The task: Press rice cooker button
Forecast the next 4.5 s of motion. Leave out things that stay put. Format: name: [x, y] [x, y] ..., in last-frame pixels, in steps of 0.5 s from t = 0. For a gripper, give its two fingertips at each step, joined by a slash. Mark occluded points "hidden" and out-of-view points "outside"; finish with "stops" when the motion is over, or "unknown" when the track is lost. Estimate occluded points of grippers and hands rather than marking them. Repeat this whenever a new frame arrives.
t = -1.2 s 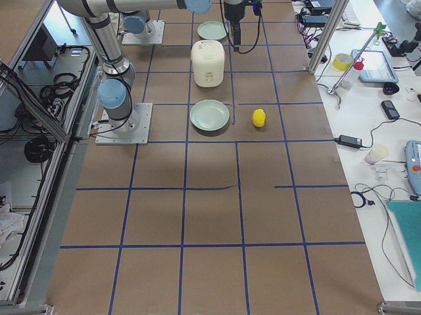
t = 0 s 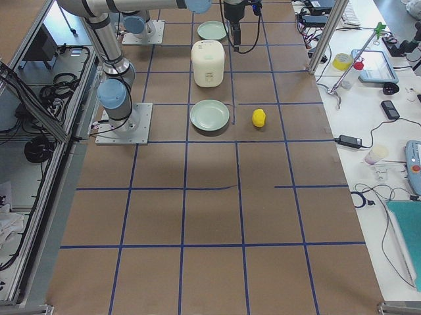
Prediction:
cream rice cooker: [208, 63] [208, 63] [208, 63] [208, 63] [208, 63] [208, 63] [208, 63] [208, 63] [208, 60] [209, 51]
black robot gripper: [236, 51]/[236, 51] [235, 52]/[235, 51] [222, 54]/[222, 53] [211, 57]/[211, 55] [211, 57]/[211, 56] [211, 58]/[211, 57] [212, 58]/[212, 57] [219, 55]/[219, 54] [227, 53]/[227, 51] [240, 51]/[240, 50]

